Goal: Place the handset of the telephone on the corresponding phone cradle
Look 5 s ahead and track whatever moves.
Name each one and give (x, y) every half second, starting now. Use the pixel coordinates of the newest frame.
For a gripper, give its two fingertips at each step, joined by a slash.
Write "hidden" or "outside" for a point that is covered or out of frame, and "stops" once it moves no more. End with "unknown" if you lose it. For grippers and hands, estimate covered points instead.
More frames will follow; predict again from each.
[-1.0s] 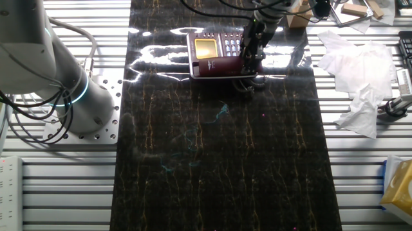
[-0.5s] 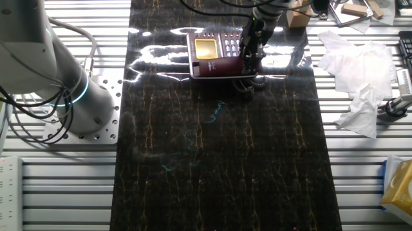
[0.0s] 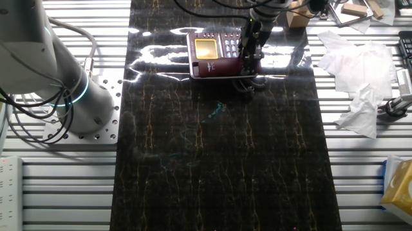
gripper: (241, 64)/(244, 74) (240, 64)/(243, 75) (240, 64)/(243, 74) (238, 61)/(241, 72) (238, 61)/(240, 72) (237, 62)/(239, 73) (237, 62)/(239, 73) (237, 62)/(239, 73) (237, 60)/(240, 75) (237, 59)/(240, 75) (238, 48)/(241, 72)

